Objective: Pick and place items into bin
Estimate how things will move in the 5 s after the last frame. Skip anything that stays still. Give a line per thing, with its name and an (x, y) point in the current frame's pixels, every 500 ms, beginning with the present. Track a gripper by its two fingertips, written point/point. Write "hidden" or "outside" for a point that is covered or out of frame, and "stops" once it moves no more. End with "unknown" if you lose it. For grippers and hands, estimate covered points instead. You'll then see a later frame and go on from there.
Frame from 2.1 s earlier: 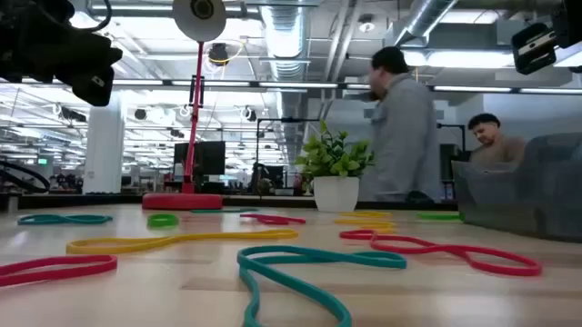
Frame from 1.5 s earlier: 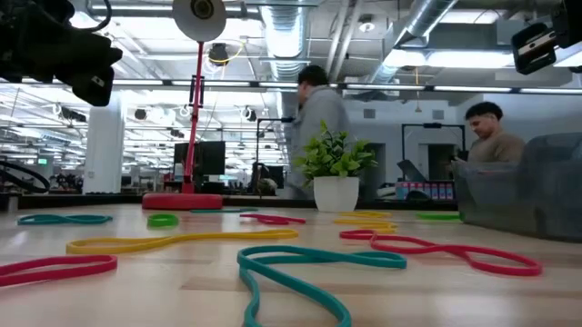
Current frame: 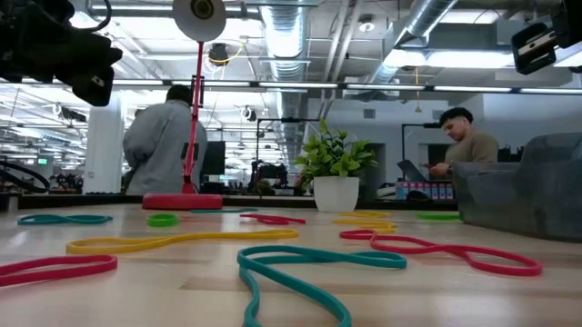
robot's left gripper: (120, 55)/(112, 48) (128, 49)/(121, 42) outside outside outside outside outside outside outside outside outside

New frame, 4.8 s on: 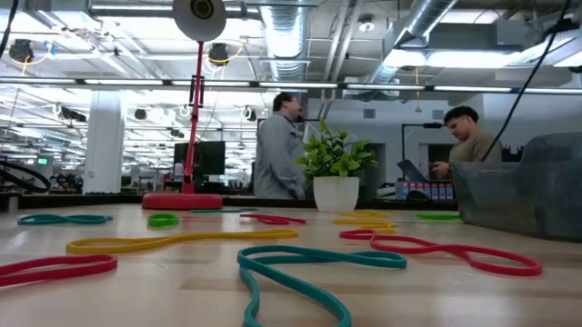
robot's left gripper: outside outside outside outside outside (219, 19)/(219, 19) (221, 56)/(222, 53) (222, 68)/(224, 63) stops
robot's right gripper: outside outside outside outside outside (337, 14)/(338, 21) (390, 130)/(393, 130) (406, 171)/(407, 171) (426, 199)/(427, 198) (417, 206)/(418, 205) (416, 211)/(417, 210)

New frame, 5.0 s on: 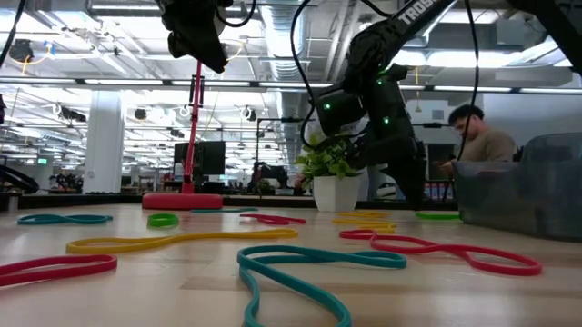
green rubber band: (440, 217) (440, 217) (439, 204) (397, 115) (473, 100) (525, 145) (538, 202) (547, 215) (554, 224) stops
robot's left gripper: (222, 72)/(224, 67) (222, 71)/(223, 67) (222, 72)/(224, 67) (222, 72)/(224, 67) (230, 66)/(232, 62) (237, 63)/(239, 58) (237, 63)/(239, 58) (219, 67)/(219, 61) (182, 137)/(177, 130) (185, 178)/(178, 175) (178, 195)/(171, 195)
robot's right gripper: (416, 211)/(417, 210) (432, 226)/(434, 224) (427, 202)/(427, 202) (385, 91)/(385, 91) (457, 67)/(457, 67) (510, 129)/(510, 129) (525, 177)/(527, 175) (525, 136)/(534, 135) (376, 21)/(388, 32) (367, 36)/(376, 44) (364, 37)/(373, 44)

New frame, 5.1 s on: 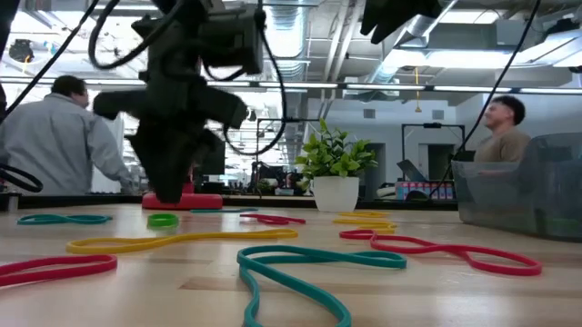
green rubber band: (163, 220) (151, 215) (159, 218) (221, 168) (302, 93) (335, 27) (327, 36) (331, 27) hidden hidden hidden
robot's left gripper: (169, 203)/(162, 203) (160, 216)/(153, 217) (172, 216)/(172, 216) (270, 119)/(270, 119) (324, 61)/(324, 61) (334, 25)/(334, 25) (330, 28)/(330, 28) (335, 21)/(335, 21) outside outside outside
robot's right gripper: (364, 35)/(373, 43) (364, 35)/(373, 43) (351, 24)/(359, 34) (387, 21)/(395, 30) outside (343, 9)/(352, 18) (335, 12)/(344, 21) (335, 8)/(344, 18) outside outside outside

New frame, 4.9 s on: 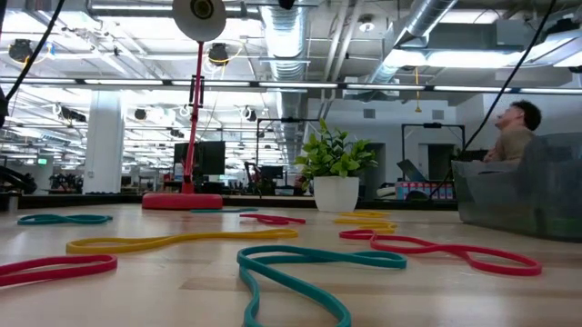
green rubber band: hidden hidden hidden hidden hidden hidden (367, 15) (470, 48) (538, 125) (553, 172) (561, 205)
robot's left gripper: outside outside outside outside outside outside outside (320, 4)/outside stops
robot's right gripper: outside outside outside outside outside outside outside (464, 56)/(464, 56) (534, 124)/(534, 124) (539, 143)/(539, 143) (559, 174)/(562, 174)

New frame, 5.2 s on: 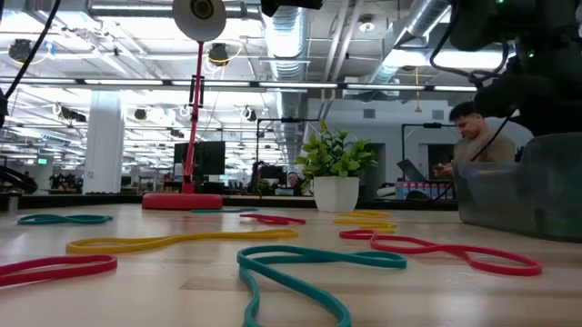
yellow rubber band: (365, 214) (365, 214) (365, 214) (365, 214) (365, 214) (365, 213) (418, 171) (492, 113) (507, 143) (493, 168) (497, 177)
robot's left gripper: (318, 6)/outside (318, 6)/outside (306, 17)/(308, 11) outside (189, 7)/(193, 4) (196, 13)/(201, 11) (200, 15)/(204, 13) (201, 16)/(205, 13) (204, 21)/(209, 19) stops
robot's right gripper: (565, 174)/(571, 173) (552, 173)/(565, 173) (438, 76)/(447, 83) (373, 123)/(379, 127) (378, 206)/(384, 206) (375, 227)/(379, 226) (392, 92)/(392, 92) (516, 45)/(516, 45) (537, 116)/(537, 116) (504, 140)/(505, 140) (496, 143)/(504, 143)

